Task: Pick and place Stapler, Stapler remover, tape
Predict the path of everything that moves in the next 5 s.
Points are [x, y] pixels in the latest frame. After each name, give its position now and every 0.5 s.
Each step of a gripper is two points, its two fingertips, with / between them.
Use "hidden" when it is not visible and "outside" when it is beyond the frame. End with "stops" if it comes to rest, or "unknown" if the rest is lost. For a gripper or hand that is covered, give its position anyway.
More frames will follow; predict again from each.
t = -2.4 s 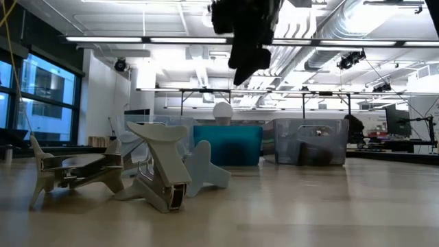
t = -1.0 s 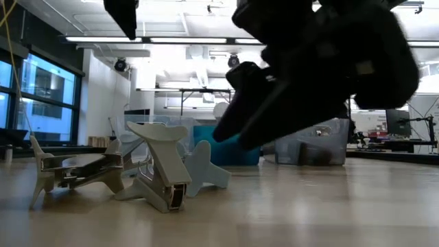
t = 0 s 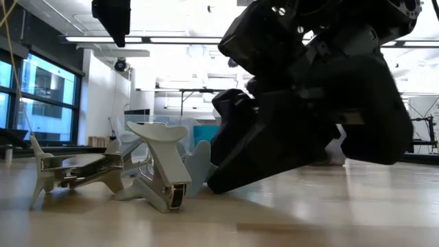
pale blue staple remover: [204, 169] [208, 118] [213, 67] hidden hidden hidden hidden hidden hidden [167, 45] [163, 75]
robot's left gripper: [122, 48]/[125, 36] [122, 48]/[126, 36] [151, 38]/[157, 22] outside outside outside outside outside outside [174, 35]/[176, 33] [165, 69]/[166, 68]
robot's right gripper: [215, 193]/[198, 180] [206, 184]/[202, 180] [222, 109]/[221, 110] [231, 4]/[232, 11] outside outside outside outside outside outside outside/[270, 9]

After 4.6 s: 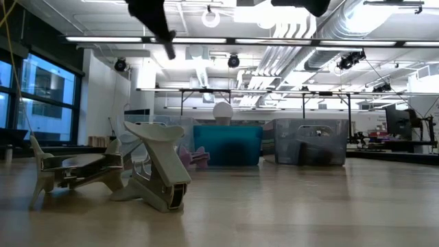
pale blue staple remover: [167, 45] [162, 83] [157, 120] hidden hidden hidden hidden hidden hidden hidden hidden
robot's left gripper: [166, 43]/[167, 41] [163, 82]/[163, 81] [159, 120]/[161, 119] [171, 125]/[174, 123] [171, 127]/[177, 124] [169, 131]/[176, 129] [166, 141]/[174, 139] [163, 143]/[180, 139] [169, 126]/[184, 123] [172, 100]/[186, 98] [160, 85]/[171, 76]
robot's right gripper: outside/[270, 3] outside/[271, 10] outside/[272, 12] stops

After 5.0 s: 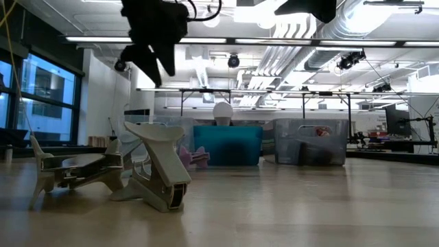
robot's left gripper: [160, 85]/[171, 76] [132, 71]/[148, 54] [126, 77]/[146, 60] [127, 97]/[149, 81] [132, 103]/[156, 87] [127, 104]/[152, 89] [126, 105]/[150, 89] [123, 106]/[147, 91] [122, 105]/[146, 91] [123, 105]/[145, 90] [115, 125]/[140, 114]
robot's right gripper: outside/[272, 13] outside/[272, 12] [301, 6]/[299, 29] [349, 14]/[342, 44] [341, 52]/[336, 78] [347, 65]/[341, 88] [355, 83]/[348, 99] [338, 73]/[333, 90] [340, 78]/[332, 90] stops

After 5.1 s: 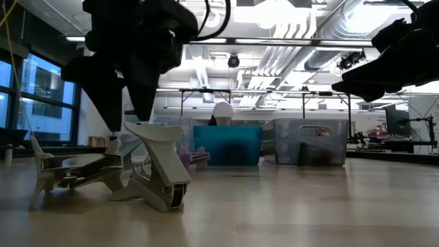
light grey staple remover: [134, 154] [134, 154] [134, 154] [128, 138] [132, 88] [148, 82] [157, 90] [158, 102] [156, 133] hidden hidden
robot's left gripper: [117, 131]/[143, 121] [106, 168]/[131, 165] [119, 166]/[130, 165] [117, 159]/[123, 157] [125, 93]/[130, 91] [145, 88]/[150, 86] [153, 98]/[155, 97] [153, 106]/[153, 106] [154, 127]/[152, 127] [150, 131]/[147, 132] [151, 131]/[146, 132]

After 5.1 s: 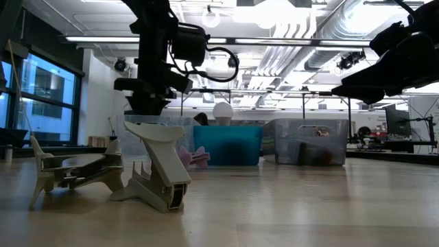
pink staple remover: [193, 158] [193, 158] [193, 158] [193, 158] [193, 158] [193, 158] [194, 157] [195, 151] [213, 98] [199, 77] [184, 85]
robot's left gripper: [151, 131]/[145, 132] [164, 114]/[160, 111] [182, 98]/[165, 93] [190, 112]/[166, 110] [203, 131]/[177, 134] [198, 162]/[170, 167] [199, 162]/[182, 165] [194, 159]/[186, 160] [216, 106]/[209, 106] [203, 79]/[199, 79] [174, 85]/[169, 86]

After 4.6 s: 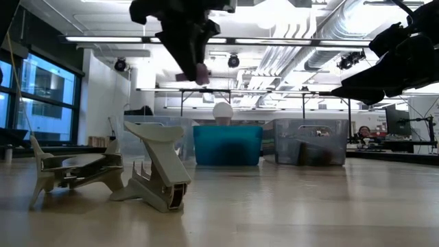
pink staple remover: [195, 74] [181, 88] [167, 102] [156, 118] [155, 130] hidden hidden hidden hidden hidden hidden
robot's left gripper: [198, 80]/[193, 80] [170, 86]/[166, 87] [153, 91]/[151, 91] [155, 122]/[156, 121] [153, 126]/[158, 125] [154, 131]/[159, 132] [152, 130]/[162, 132] [150, 133]/[162, 133] [151, 127]/[160, 126] [147, 102]/[147, 95] [132, 84]/[117, 68]

